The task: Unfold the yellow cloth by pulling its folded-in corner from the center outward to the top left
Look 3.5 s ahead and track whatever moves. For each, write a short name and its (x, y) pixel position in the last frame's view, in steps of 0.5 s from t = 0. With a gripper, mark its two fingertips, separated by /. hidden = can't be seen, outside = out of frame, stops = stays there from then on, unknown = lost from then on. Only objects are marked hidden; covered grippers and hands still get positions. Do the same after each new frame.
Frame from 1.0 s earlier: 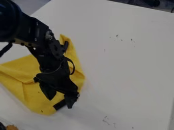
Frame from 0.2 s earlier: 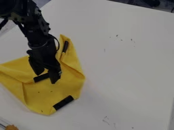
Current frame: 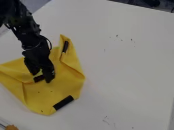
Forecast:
yellow cloth with black tape: (46, 77) (46, 77) (51, 78) (48, 75) (45, 70) (43, 67) (42, 65) (41, 63)
black robot gripper: (34, 75)/(48, 83) (34, 77)/(41, 80) (38, 71)/(41, 72) (32, 51)/(35, 51) (28, 44)/(31, 45) (26, 42)/(29, 43) (20, 37)/(26, 41) (14, 31)/(22, 39)

